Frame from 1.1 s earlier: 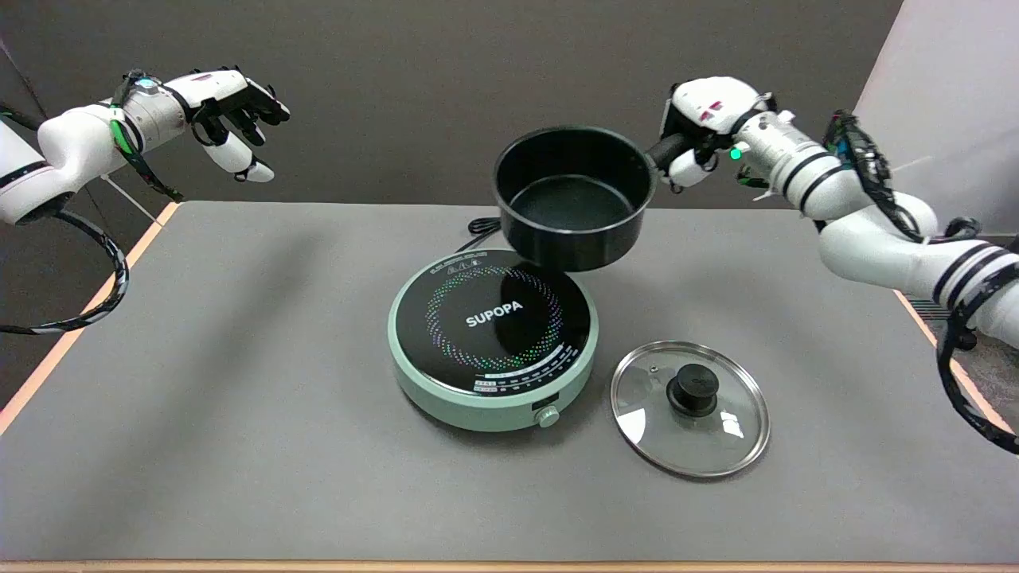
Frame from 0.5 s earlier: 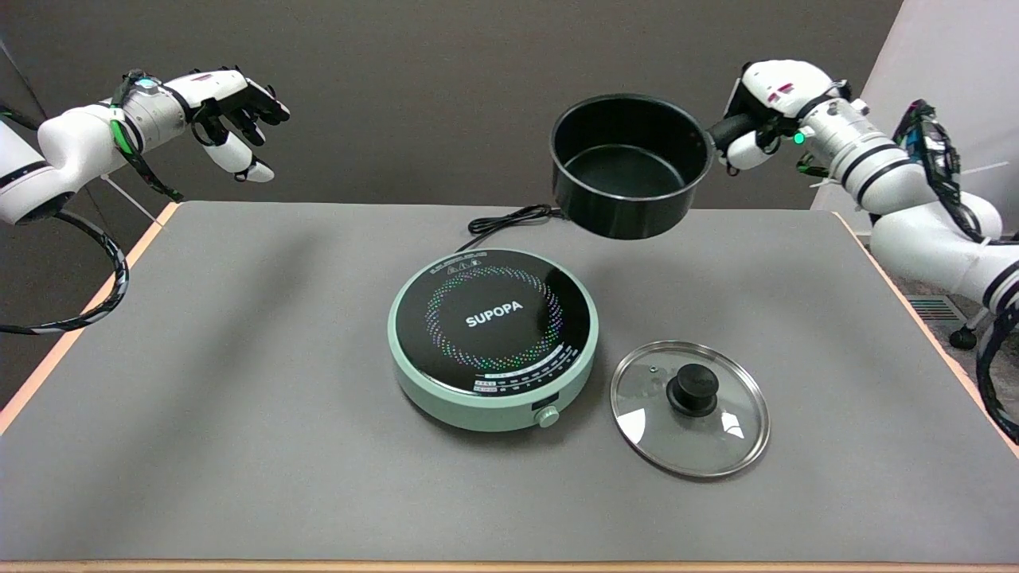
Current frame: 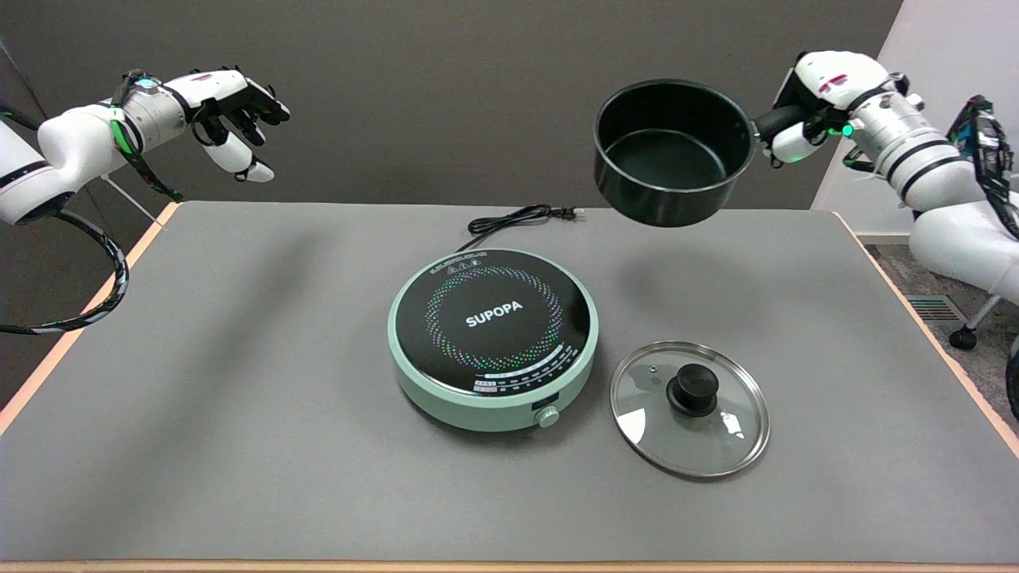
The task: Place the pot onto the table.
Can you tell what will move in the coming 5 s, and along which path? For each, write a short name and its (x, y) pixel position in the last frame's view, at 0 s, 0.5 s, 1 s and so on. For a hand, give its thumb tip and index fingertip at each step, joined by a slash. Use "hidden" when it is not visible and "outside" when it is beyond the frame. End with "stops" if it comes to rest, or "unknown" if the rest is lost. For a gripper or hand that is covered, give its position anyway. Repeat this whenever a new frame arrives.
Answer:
black saucepan: (677, 153) (716, 141) (747, 132) (784, 145) (829, 171) (846, 211) (851, 255) (861, 300) (862, 331) (858, 343) (856, 346)
right robot hand: (767, 148)/(779, 119) (809, 143)/(823, 115) (842, 141)/(859, 111) (882, 162)/(901, 131) (928, 198)/(952, 166) (951, 244)/(976, 211) (960, 291)/(985, 257) (972, 337)/(994, 303) (974, 365)/(997, 330) (971, 372)/(994, 338) (969, 372)/(988, 340)

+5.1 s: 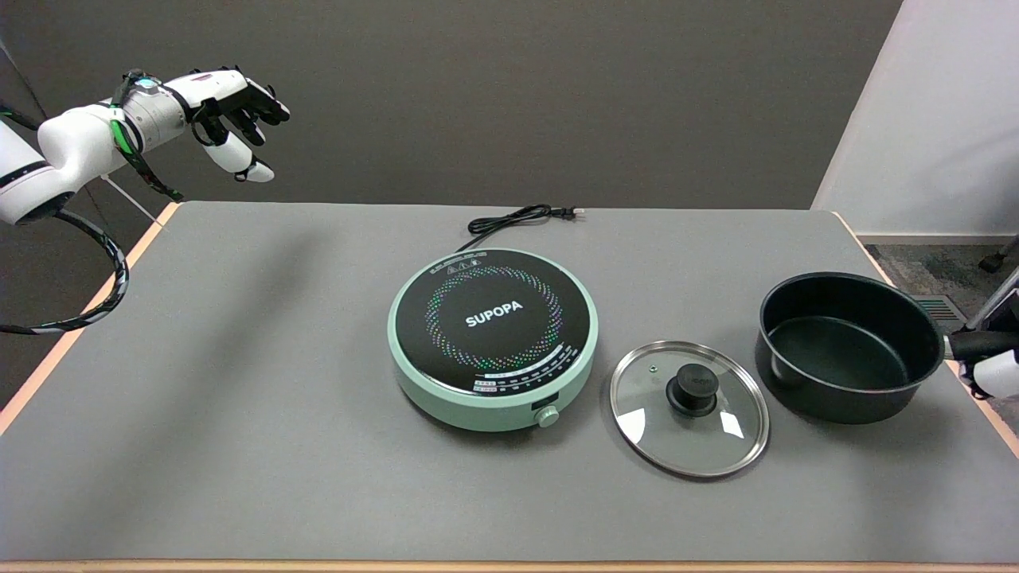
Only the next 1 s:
right robot hand: (968, 372)/(987, 341) (969, 402)/(959, 292) (971, 406)/(967, 246)

